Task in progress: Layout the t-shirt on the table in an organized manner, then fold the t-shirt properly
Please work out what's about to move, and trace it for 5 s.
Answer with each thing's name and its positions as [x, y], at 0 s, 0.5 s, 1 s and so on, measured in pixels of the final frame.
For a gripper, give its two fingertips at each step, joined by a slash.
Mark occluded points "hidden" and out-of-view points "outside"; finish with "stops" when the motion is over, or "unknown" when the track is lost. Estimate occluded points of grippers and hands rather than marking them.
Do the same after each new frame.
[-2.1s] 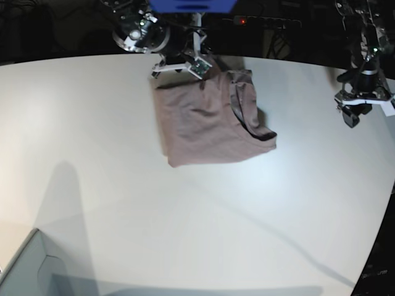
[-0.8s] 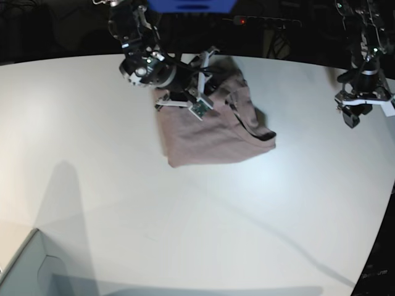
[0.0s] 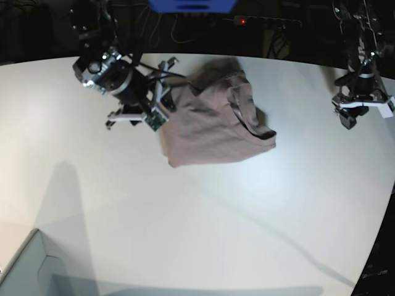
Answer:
mauve t-shirt: [212, 121] [212, 121] [210, 122] [189, 140] [147, 129] [133, 125] [133, 126] [134, 126] [134, 127] [132, 130] [134, 131]
robot's left gripper: [358, 114]/[346, 125] [301, 118]/[285, 126] [253, 113]/[236, 121] [221, 151]/[216, 151] [150, 161]/[148, 157] [127, 176]/[125, 149] [172, 220]/[155, 189] [225, 134]/[196, 121] [195, 124]/[169, 113] [174, 127]/[169, 126] [186, 144]/[183, 144]
robot's right gripper: [171, 112]/[161, 121] [168, 127]/[159, 134] [164, 123]/[155, 130] [107, 135]/[96, 139] [67, 129]/[56, 130] [60, 114]/[50, 114] [60, 122]/[49, 123] [74, 131]/[63, 132] [82, 130]/[71, 132] [80, 125]/[69, 128] [81, 126]/[70, 128]

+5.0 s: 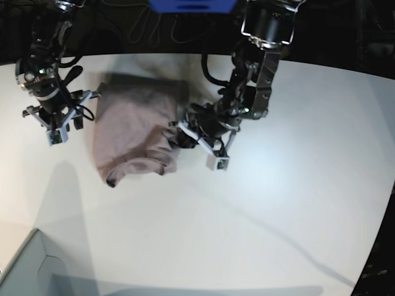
mauve t-shirt: [135, 131] [132, 131] [129, 131] [130, 130] [131, 130] [131, 130] [131, 131] [137, 135] [148, 141] stops
robot's left gripper: [186, 143]/[183, 143] [169, 138]/[166, 138] [173, 138]/[160, 140] [210, 153]/[198, 157] [179, 177]/[166, 179] [175, 160]/[160, 161] [169, 154]/[158, 156] [173, 169]/[172, 169] [194, 170]/[193, 171] [207, 164]/[185, 172] [203, 145]/[181, 153]
robot's right gripper: [81, 126]/[70, 129] [81, 128]/[70, 130] [81, 126]/[70, 128] [82, 126]/[71, 128] [82, 125]/[71, 128] [81, 126]/[71, 128] [82, 128]/[71, 130] [83, 130]/[72, 132] [93, 131]/[82, 134] [123, 131]/[119, 132] [124, 127]/[120, 128]

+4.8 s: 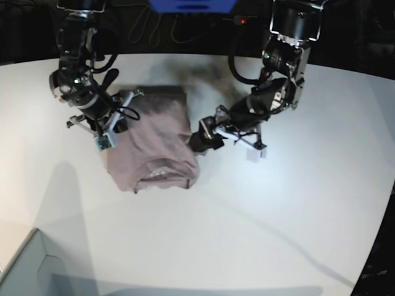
robot's left gripper: [217, 139]/[196, 149] [199, 145]/[176, 152] [201, 155]/[177, 163] [182, 153]/[159, 162] [171, 149]/[149, 162] [171, 149]/[150, 162] [238, 141]/[215, 154] [284, 145]/[271, 154] [325, 82]/[325, 82] [314, 7]/[314, 7] outside
robot's right gripper: [124, 128]/[121, 129] [124, 123]/[120, 124] [124, 123]/[120, 124] [121, 124]/[117, 125] [121, 125]/[117, 126] [121, 124]/[117, 126] [121, 125]/[117, 127] [111, 145]/[107, 147] [76, 85]/[72, 85] [94, 18]/[90, 18] [118, 4]/[116, 3]

